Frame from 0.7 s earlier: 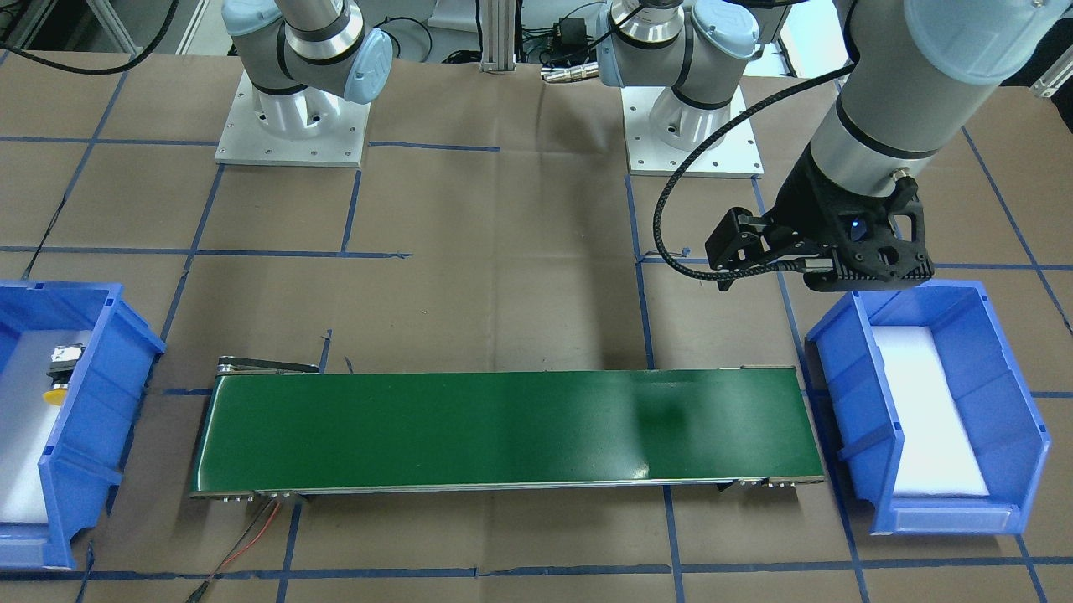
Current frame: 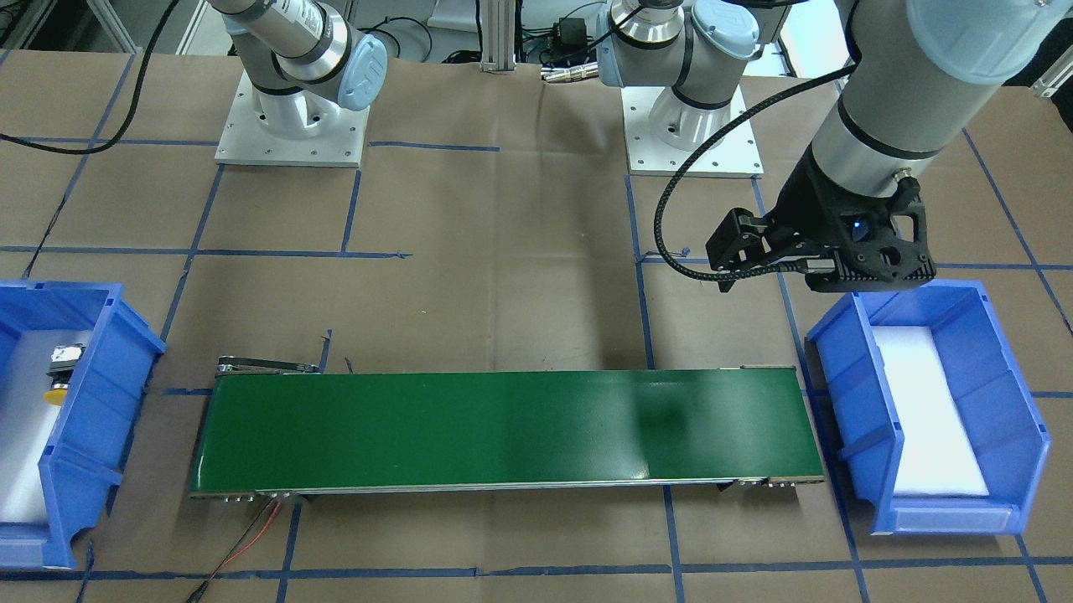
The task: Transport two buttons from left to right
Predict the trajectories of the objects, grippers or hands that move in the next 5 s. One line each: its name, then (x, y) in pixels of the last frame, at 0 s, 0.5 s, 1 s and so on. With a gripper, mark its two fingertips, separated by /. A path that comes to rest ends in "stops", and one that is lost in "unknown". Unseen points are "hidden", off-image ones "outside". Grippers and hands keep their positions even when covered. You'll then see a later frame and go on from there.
robot's right gripper: outside (26, 452)/outside (57, 441)/(27, 440) (64, 444)/outside outside (5, 389)/outside (184, 327)/(91, 326) (264, 230)/(177, 224) (274, 208)/(189, 201) (279, 220)/(195, 214) (280, 221)/(196, 216)

